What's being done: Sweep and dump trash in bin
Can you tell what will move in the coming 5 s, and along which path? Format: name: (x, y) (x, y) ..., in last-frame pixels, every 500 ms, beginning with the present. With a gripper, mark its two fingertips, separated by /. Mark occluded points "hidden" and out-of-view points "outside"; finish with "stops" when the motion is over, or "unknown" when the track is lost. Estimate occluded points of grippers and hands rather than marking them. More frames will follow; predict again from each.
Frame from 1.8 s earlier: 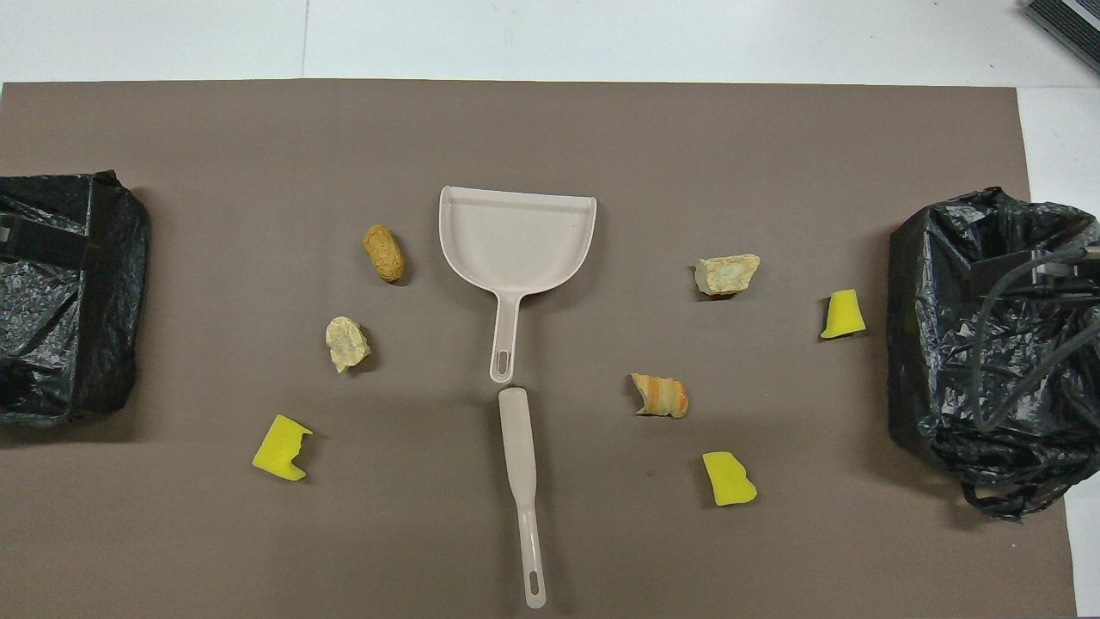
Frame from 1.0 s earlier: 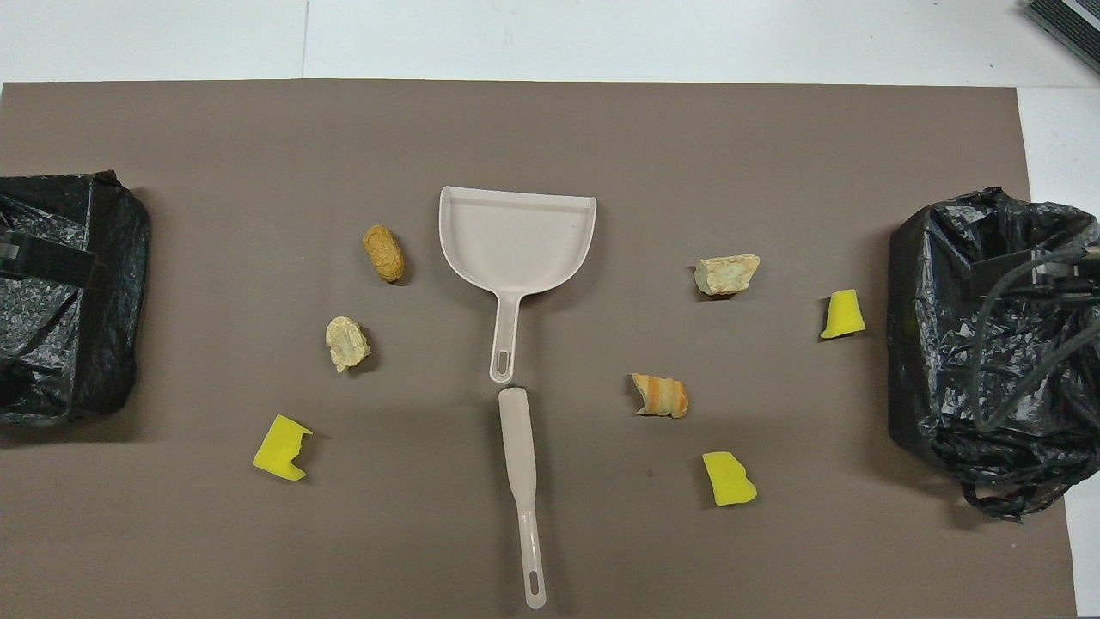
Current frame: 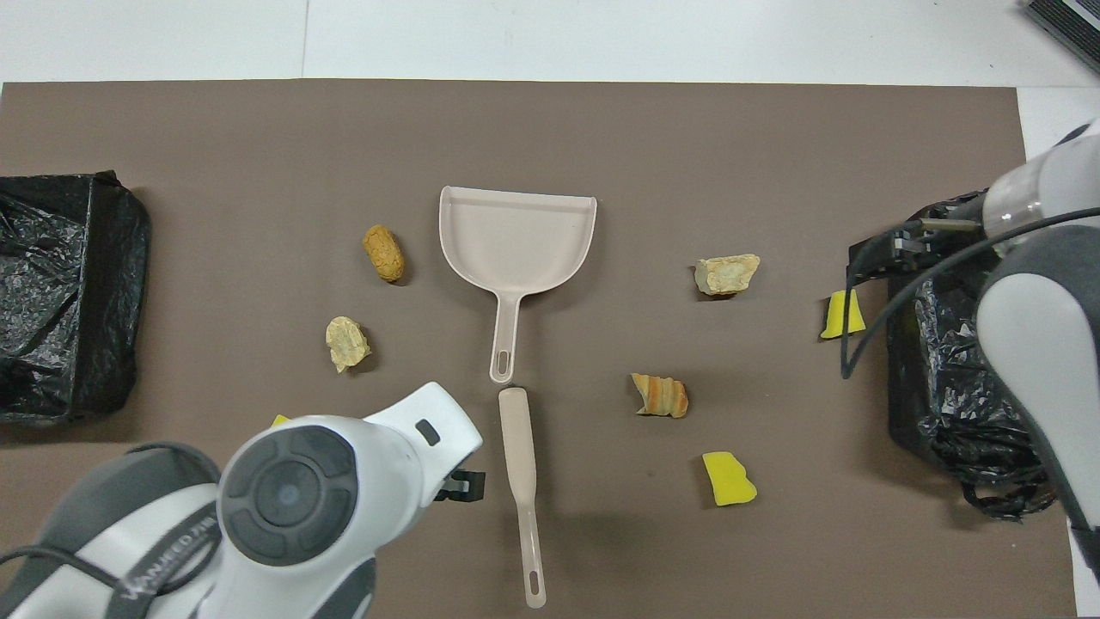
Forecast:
beige dustpan: (516, 256) (516, 256) (516, 256) (516, 256) (516, 256) (516, 256) (516, 256) (517, 255) (519, 251) (552, 196) (579, 204)
beige hand brush: (522, 490) (522, 490) (522, 490) (517, 493) (445, 453) (359, 368) (307, 228) (318, 201) (318, 224) (317, 309) (276, 370)
brown oval nugget: (383, 253) (383, 253) (383, 253) (383, 253) (383, 253) (383, 253) (383, 253) (383, 253) (383, 253) (405, 311) (416, 341)
pale rounded pastry piece: (347, 344) (347, 344) (347, 344) (347, 344) (347, 344) (347, 344) (347, 344) (347, 344) (347, 344) (354, 364) (358, 381)
robot's left gripper: (458, 479)/(379, 472) (543, 529)/(473, 530) (552, 532)/(494, 533) (522, 544)/(503, 543) (433, 495)/(415, 488) (310, 387)/(293, 376) (270, 264)/(256, 250) (269, 231)/(258, 216) (269, 265)/(261, 249) (261, 339)/(255, 322) (214, 408)/(206, 390)
robot's right gripper: (927, 281)/(847, 274) (791, 277)/(719, 266) (689, 301)/(624, 283) (639, 307)/(576, 289) (598, 315)/(538, 300) (554, 327)/(494, 314) (538, 344)/(478, 337) (520, 342)/(498, 340) (524, 336)/(502, 335) (574, 285)/(551, 287) (656, 267)/(636, 278)

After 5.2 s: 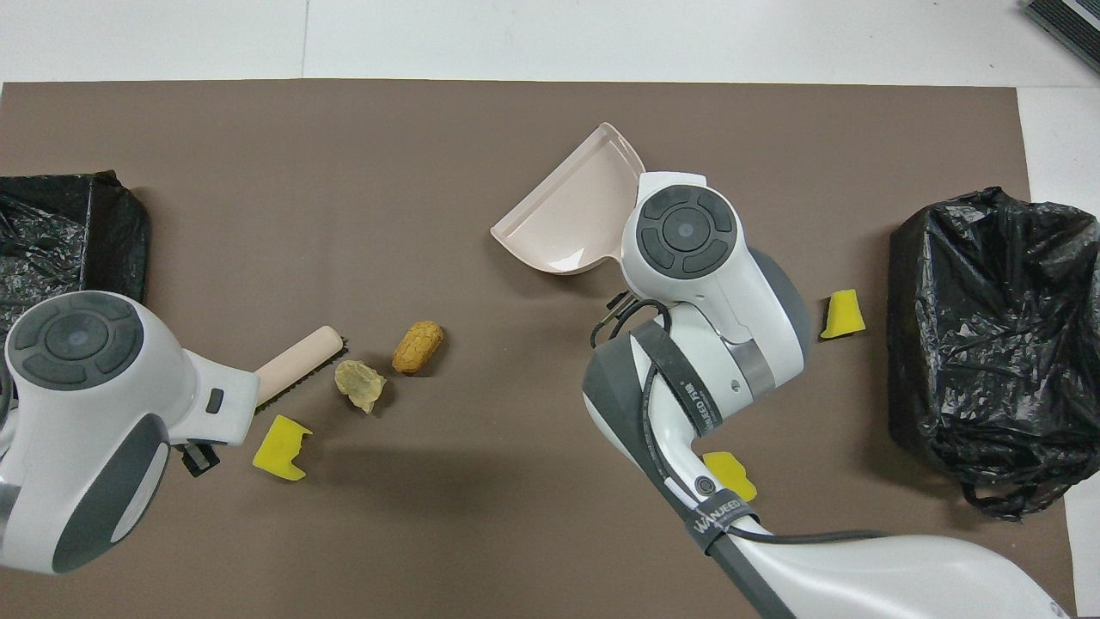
beige dustpan: (586, 217) (581, 258) (579, 298) (593, 344) (582, 346) (566, 343) (557, 342) stops
beige hand brush: (256, 387) (207, 446) (189, 492) (266, 495) (305, 469) (353, 422) (415, 414) (488, 435) (442, 372) (393, 307) (420, 330)
brown oval nugget: (418, 346) (418, 346) (418, 346) (418, 346) (418, 345) (454, 325) (475, 314) (486, 310) (488, 309) (488, 309) (507, 322)
pale rounded pastry piece: (359, 385) (359, 385) (359, 385) (359, 385) (365, 371) (406, 322) (434, 296) (452, 289) (456, 287) (456, 287) (476, 297)
notched yellow sponge piece: (282, 447) (282, 447) (284, 446) (310, 435) (348, 414) (396, 367) (460, 356) (537, 371) stops
robot's left gripper: (193, 436)/(181, 419) (177, 518)/(156, 511) (207, 565)/(184, 569) (282, 537)/(262, 540) (321, 495)/(302, 495) (367, 448)/(349, 447) (450, 473)/(433, 469) (505, 488)/(487, 484) (448, 430)/(429, 427) (380, 342)/(362, 338) (408, 371)/(391, 365)
robot's right gripper: (663, 274)/(645, 289) (681, 282)/(673, 303) (687, 302)/(689, 325) (691, 315)/(694, 338) (680, 321)/(681, 344) (666, 329)/(666, 351) (658, 332)/(656, 355) stops

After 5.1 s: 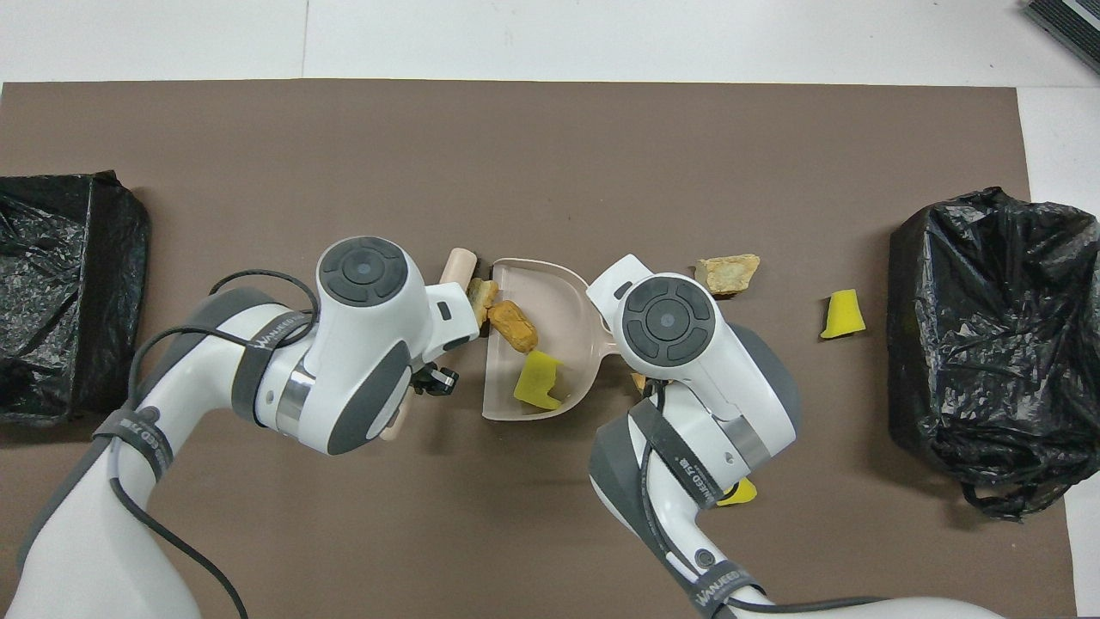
beige dustpan: (553, 340) (554, 340) (571, 332) (596, 318) (642, 312) (810, 298) (952, 306) (1064, 333) (1082, 345) (1090, 351) (1077, 344)
beige hand brush: (430, 340) (447, 356) (470, 366) (424, 366) (410, 377) (487, 478) (518, 533) (522, 553) stops
brown oval nugget: (512, 325) (534, 325) (582, 320) (608, 308) (654, 299) (824, 286) (967, 298) (1076, 326) (1050, 329) (1012, 324) (954, 309)
pale rounded pastry piece: (481, 299) (501, 312) (544, 329) (567, 317) (606, 310) (772, 294) (913, 303) (1021, 330) (981, 347) (962, 355) (962, 358)
notched yellow sponge piece: (538, 380) (553, 373) (580, 361) (606, 348) (654, 343) (820, 334) (957, 347) (1069, 373) (1052, 384) (1022, 391) (973, 397)
robot's left gripper: (421, 384)/(405, 377) (484, 427)/(466, 421) (449, 413)/(429, 408) (415, 416)/(394, 413) (427, 449)/(407, 448) (515, 563)/(495, 563) (547, 606)/(527, 607) (534, 611)/(516, 612) (549, 592)/(485, 593) (471, 480)/(400, 474) (332, 355)/(256, 342)
robot's right gripper: (658, 332)/(657, 354) (663, 332)/(661, 354) (694, 318)/(692, 340) (720, 299)/(719, 322) (820, 290)/(821, 315) (1006, 296)/(1005, 321) outside outside outside outside outside

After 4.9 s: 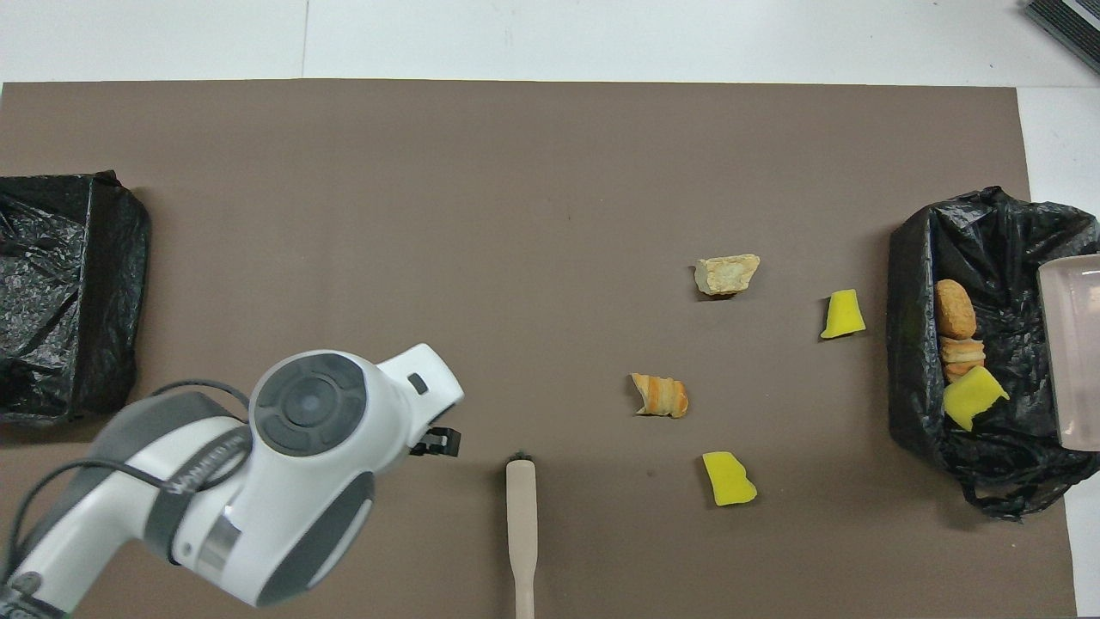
beige dustpan: (1091, 352) (968, 282) (873, 237) (764, 227) (623, 256) (552, 269) (517, 274) stops
robot's left gripper: (349, 368)/(274, 356) (215, 291)/(131, 274) (141, 278)/(44, 260) (116, 291)/(13, 273) (116, 295)/(13, 276) (101, 298)/outside (100, 303)/outside (135, 294)/(33, 273) (334, 310)/(252, 291) (504, 345)/(436, 334) (524, 348)/(461, 341)
robot's right gripper: outside outside (948, 306)/(927, 324) (756, 330)/(732, 335) (604, 356)/(581, 356) (530, 373)/(508, 372) (523, 371)/(498, 369) (550, 403)/(484, 401) (564, 515)/(495, 512) (566, 588)/(498, 580) outside/(502, 614)

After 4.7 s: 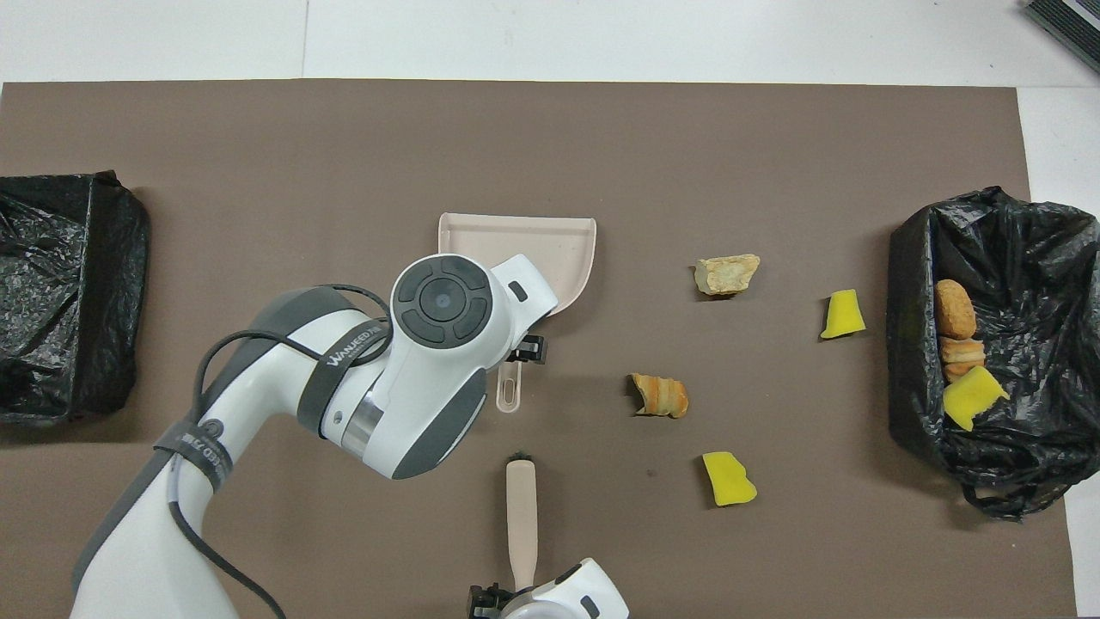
beige dustpan: (516, 282) (516, 282) (512, 280) (474, 262) (454, 300) (452, 324) (461, 341) (475, 350) (479, 351) stops
beige hand brush: (522, 555) (522, 555) (522, 555) (532, 555) (556, 516) (615, 458) (728, 394) (844, 355) (870, 351) (800, 352) (697, 361)
pale bread chunk: (725, 273) (725, 273) (725, 273) (725, 273) (725, 273) (725, 273) (725, 273) (725, 273) (725, 273) (709, 279) (654, 293)
small yellow sponge wedge: (842, 315) (842, 315) (842, 315) (842, 315) (842, 315) (842, 315) (842, 315) (842, 315) (842, 315) hidden (686, 325)
robot's left gripper: (524, 351)/(458, 341) (527, 353)/(467, 347) (507, 350)/(487, 348) (439, 330)/(419, 320) (376, 348)/(363, 329) (363, 359)/(359, 337) (377, 366)/(375, 344) (389, 365)/(387, 343) (391, 371)/(388, 349) stops
robot's right gripper: (565, 607)/(497, 597) outside/(510, 614) (542, 616)/(516, 612) (538, 614)/(520, 612) (552, 580)/(533, 577) (662, 465)/(642, 461) (792, 408)/(772, 406) (883, 386)/(862, 387) (880, 384)/(860, 384) (801, 382)/(782, 383) (709, 390)/(691, 390)

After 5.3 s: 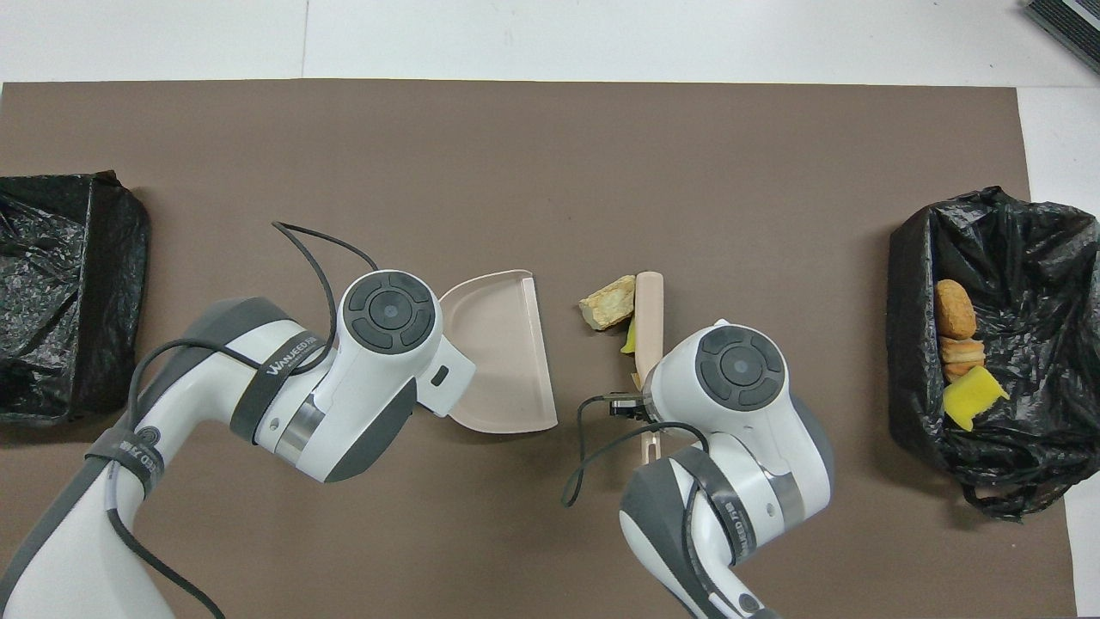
beige dustpan: (483, 354) (486, 354) (492, 354) (492, 354) (492, 354) (492, 354) (492, 354) (492, 354) (492, 354) (506, 388) (509, 401)
beige hand brush: (650, 373) (589, 398) (553, 404) (601, 404) (731, 448) (786, 499) (768, 510) (736, 465) (714, 448) (630, 420) (605, 428)
pale bread chunk: (608, 303) (541, 327) (478, 337) (480, 341) (481, 342) (481, 342) (481, 342) (481, 342) (481, 342) (499, 376) (493, 392)
small yellow sponge wedge: (638, 335) (566, 363) (511, 369) (553, 369) (681, 414) (740, 457) (739, 465) (704, 430) (685, 416) (623, 384) (546, 382)
orange striped croissant piece: (660, 395) hidden hidden (655, 397) (655, 397) (655, 397) (655, 397) (655, 397) (644, 390) (601, 362) (537, 350)
yellow sponge piece: hidden hidden hidden hidden (729, 478) (724, 477) (711, 473) (679, 454) (661, 451) hidden (591, 451)
robot's left gripper: (394, 378)/(390, 357) (397, 379)/(393, 358) (404, 380)/(400, 359) (404, 380)/(400, 359) (404, 380)/(400, 359) (403, 380)/(400, 359) (403, 380)/(400, 359) (403, 380)/(400, 359) (417, 392)/(414, 370) (420, 422)/(418, 400) (419, 422)/(417, 400)
robot's right gripper: (661, 410)/(643, 409) (594, 445)/(577, 448) (583, 450)/(566, 453) (672, 454)/(655, 456) (770, 500)/(753, 501) (822, 562)/(804, 561) (776, 562)/(758, 556) (732, 508)/(715, 500) (658, 469)/(642, 460) (588, 460)/(570, 454) (624, 480)/(606, 483)

